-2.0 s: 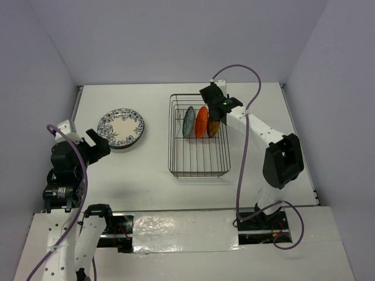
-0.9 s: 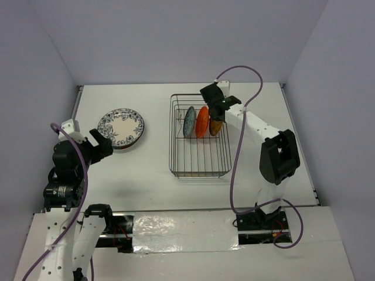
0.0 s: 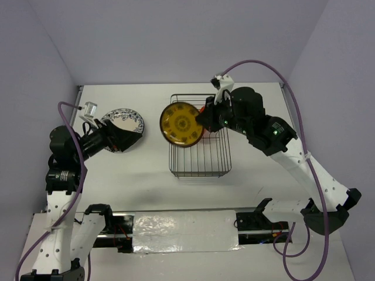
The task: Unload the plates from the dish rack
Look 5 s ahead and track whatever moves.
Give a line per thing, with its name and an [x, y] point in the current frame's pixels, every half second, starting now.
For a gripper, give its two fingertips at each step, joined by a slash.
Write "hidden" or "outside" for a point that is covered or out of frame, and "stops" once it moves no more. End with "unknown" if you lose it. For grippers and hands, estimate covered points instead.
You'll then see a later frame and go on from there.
yellow patterned plate: [182, 124] [165, 134] [147, 144] [140, 157] [140, 165] stops
orange plate: [202, 122] [202, 122] [202, 122] [202, 122] [202, 122] [202, 122] [202, 122] [203, 121] [207, 113] [187, 122] [166, 136]
robot's left gripper: [130, 131]/[141, 133] [138, 137]/[143, 140] [130, 139]/[130, 139] [126, 165]/[126, 165] [124, 173]/[132, 165] [117, 166]/[131, 155] [97, 145]/[116, 139] [97, 146]/[117, 140] [98, 146]/[118, 140] [132, 136]/[144, 138] [138, 137]/[147, 139]
robot's right gripper: [196, 118]/[197, 117] [173, 132]/[173, 132] [173, 135]/[184, 131] [204, 138]/[217, 135] [202, 144]/[215, 141] [205, 123]/[215, 122] [209, 115]/[214, 114] [212, 116]/[212, 116] [215, 107]/[216, 107] [205, 98]/[206, 98] [177, 128]/[178, 128]

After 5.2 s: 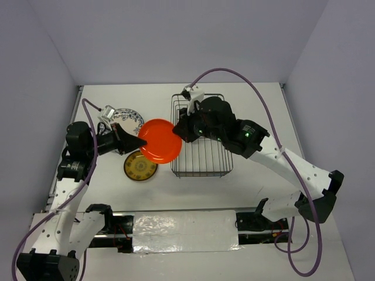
orange plate: [160, 141] [144, 141] [140, 156] [140, 164] stops
blue-green patterned plate: hidden [190, 122] [190, 122] [190, 122] [191, 122] [192, 122] [194, 122] [191, 124] [179, 133] [162, 145] [153, 144]
robot's left gripper: [145, 141]/[146, 141] [130, 146]/[130, 146] [125, 165]/[125, 165] [119, 171]/[133, 160] [101, 141]/[120, 135] [101, 148]/[121, 142] [102, 148]/[122, 143] [103, 148]/[123, 143] [124, 142]/[140, 141] [139, 142]/[150, 145] [143, 148]/[143, 148]
robot's right gripper: [173, 130]/[174, 130] [186, 134]/[197, 130] [204, 137]/[216, 134] [200, 139]/[213, 136] [194, 118]/[207, 116] [196, 116]/[203, 115] [200, 116]/[201, 116] [202, 111]/[203, 111] [193, 103]/[194, 103] [168, 136]/[169, 135] [165, 141]/[177, 135]

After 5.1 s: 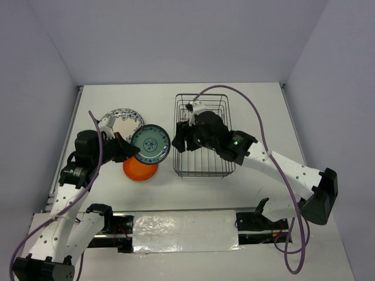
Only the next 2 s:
blue-green patterned plate: [151, 144] [136, 158] [139, 164] stops
robot's left gripper: [138, 149]/[138, 149] [127, 165]/[127, 165] [122, 172]/[135, 161] [107, 149]/[126, 142] [76, 153]/[99, 144]
robot's right gripper: [173, 143]/[185, 138] [193, 151]/[205, 147] [196, 155]/[208, 151] [216, 152]/[231, 150] [261, 147]/[284, 150]

